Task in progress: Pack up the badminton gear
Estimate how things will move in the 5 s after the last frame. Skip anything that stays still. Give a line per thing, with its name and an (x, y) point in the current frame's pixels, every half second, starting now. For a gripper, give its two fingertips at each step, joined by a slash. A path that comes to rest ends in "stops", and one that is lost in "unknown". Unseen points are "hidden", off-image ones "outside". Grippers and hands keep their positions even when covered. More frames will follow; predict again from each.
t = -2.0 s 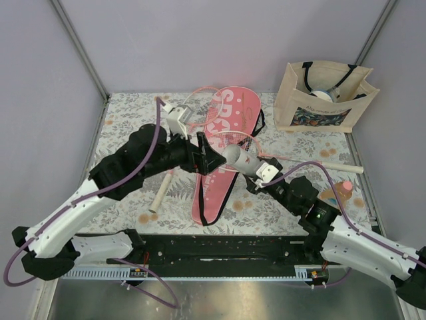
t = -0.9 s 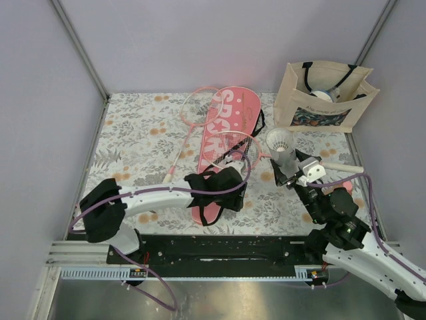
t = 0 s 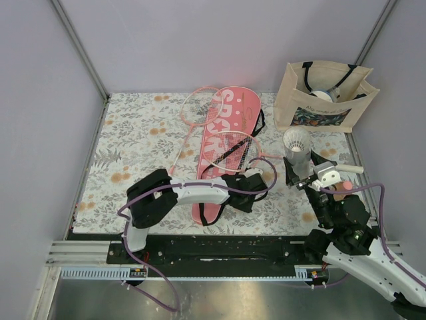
white shuttlecock tube: (298, 157) (297, 157) (286, 158) (257, 167) (244, 174) (237, 178) (236, 180) (235, 181) stops
clear round tube lid: hidden hidden (233, 181) (209, 160) (213, 166) (215, 170) (215, 172) (216, 175) (216, 176) (216, 178) (216, 180)
robot's left gripper: (243, 206)/(247, 208) (242, 207)/(242, 207) (227, 175)/(227, 175) (195, 159)/(195, 159) (206, 165)/(206, 165) (211, 172)/(211, 172) (213, 172)/(213, 172) (212, 175)/(212, 175) (211, 178)/(211, 178) (211, 179)/(211, 179) (208, 181)/(214, 182)
robot's right gripper: (284, 156)/(306, 147) (285, 156)/(307, 148) (273, 162)/(293, 151) (249, 180)/(261, 163) (240, 189)/(248, 170) (239, 189)/(248, 171) (239, 191)/(247, 172) (239, 192)/(246, 174) stops

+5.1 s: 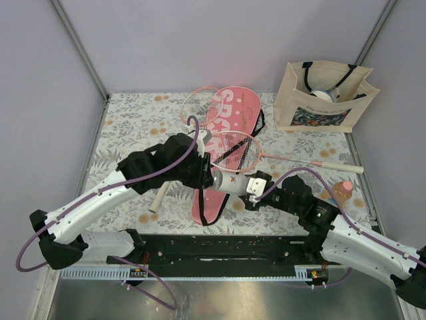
white shuttlecock tube: (234, 183) (234, 183) (235, 182) (236, 181) (236, 181) (244, 169) (261, 159) (278, 156) stops
clear round tube lid: (216, 180) (216, 181) (214, 190) (212, 199) (212, 199) (212, 199) (212, 199) hidden hidden hidden hidden
robot's left gripper: (208, 181)/(213, 182) (207, 176)/(213, 178) (214, 180)/(220, 181) (209, 176)/(216, 178) (212, 178)/(212, 178) (196, 179)/(205, 180) (205, 188)/(212, 190) (213, 204)/(219, 207) (213, 204)/(218, 206) (213, 203)/(215, 205) (213, 201)/(213, 201)
robot's right gripper: (238, 195)/(245, 176) (238, 195)/(245, 176) (238, 194)/(245, 176) (238, 192)/(245, 173) (238, 192)/(245, 174) (244, 183)/(256, 167) (258, 169)/(274, 157) (269, 165)/(288, 155) stops

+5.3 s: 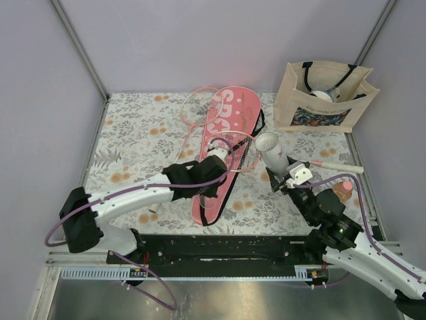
white shuttlecock tube: (275, 157) (269, 160) (279, 159) (285, 159) (282, 159) (253, 172) (240, 178) (232, 182) (230, 184) (230, 187) (231, 189)
clear round tube lid: (208, 200) (208, 200) (208, 200) (208, 200) hidden (199, 169) (204, 172) (210, 176) (211, 179) (211, 182) (211, 185)
robot's left gripper: (214, 188)/(214, 188) (208, 186)/(213, 189) (211, 203)/(215, 208) (212, 203)/(213, 205) (212, 199)/(212, 199) (197, 166)/(197, 166) (208, 178)/(208, 178) (214, 184)/(214, 184) (216, 185)/(216, 185) (217, 187)/(217, 187) (218, 190)/(218, 190)
robot's right gripper: (266, 167)/(284, 156) (260, 171)/(277, 159) (273, 166)/(292, 156) (274, 166)/(293, 156) (273, 166)/(292, 156) (250, 181)/(263, 165) (236, 192)/(243, 174) (234, 194)/(241, 175) (233, 196)/(239, 176) (233, 197)/(238, 178) (233, 200)/(238, 180)

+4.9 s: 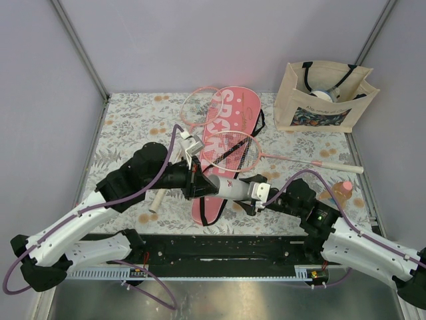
white shuttlecock tube: (230, 189) (232, 190) (233, 191) (233, 192) (231, 192) (228, 188) (235, 180) (244, 173) (239, 168) (236, 165) (213, 157)
clear round tube lid: (211, 185) (211, 187) (212, 188) (211, 189) (210, 188) (209, 182) (215, 166) (240, 122) (261, 109) (268, 111) (259, 105)
robot's left gripper: (219, 189)/(219, 189) (219, 191)/(219, 191) (222, 191)/(222, 191) (218, 182)/(222, 191) (211, 182)/(214, 185) (210, 182)/(215, 186) (193, 166)/(209, 181) (208, 174)/(221, 191) (223, 181)/(237, 197) (223, 183)/(235, 195) (195, 165)/(210, 173)
robot's right gripper: (233, 200)/(238, 180) (231, 201)/(236, 181) (232, 202)/(237, 181) (232, 203)/(237, 183) (231, 203)/(235, 183) (231, 201)/(237, 182) (229, 190)/(237, 171) (236, 152)/(249, 142) (239, 142)/(250, 145) (246, 142)/(256, 147) (256, 149)/(270, 153)

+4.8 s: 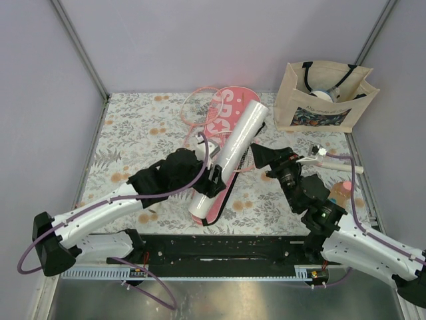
white shuttlecock tube: (228, 160) (181, 149) (140, 140) (134, 141) stops
clear round tube lid: (259, 105) hidden hidden hidden hidden (136, 103) stops
robot's left gripper: (212, 176)/(225, 185) (154, 132)/(171, 137) (126, 148)/(142, 149) (121, 150)/(142, 151) (137, 143)/(160, 139) (149, 172)/(170, 170) (148, 171)/(169, 168) (146, 171)/(167, 168) stops
robot's right gripper: (253, 144)/(265, 150) (259, 164)/(274, 166) (257, 180)/(276, 178) (257, 184)/(276, 181) (250, 186)/(271, 179) (248, 166)/(262, 155) (263, 164)/(271, 153) (267, 163)/(270, 155) (269, 162)/(272, 154) (269, 159)/(271, 153) (269, 157)/(269, 152)

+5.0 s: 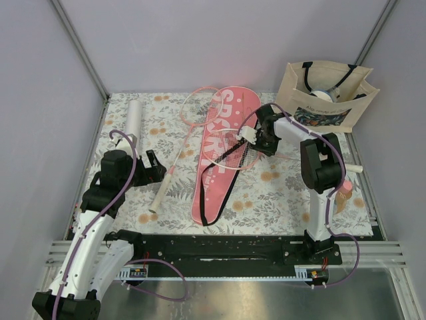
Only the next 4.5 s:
pink badminton racket: (276, 155) (276, 159) (256, 154) (243, 155) (233, 148) (224, 134) (213, 122) (213, 125) (215, 127) (239, 118)
robot's left gripper: (143, 172)/(164, 168) (143, 172)/(165, 169) (161, 165)/(178, 161) (173, 155)/(187, 151) (184, 144)/(184, 144) (167, 123)/(168, 123) (154, 110)/(155, 110) (157, 112)/(158, 112) (150, 106)/(156, 106) (144, 120)/(159, 115)
robot's right gripper: (269, 156)/(269, 153) (268, 157)/(268, 157) (257, 150)/(257, 150) (248, 154)/(248, 154) (238, 159)/(241, 149) (232, 162)/(240, 144) (244, 169)/(251, 154) (238, 152)/(241, 140) (235, 148)/(235, 148) (241, 138)/(241, 138)

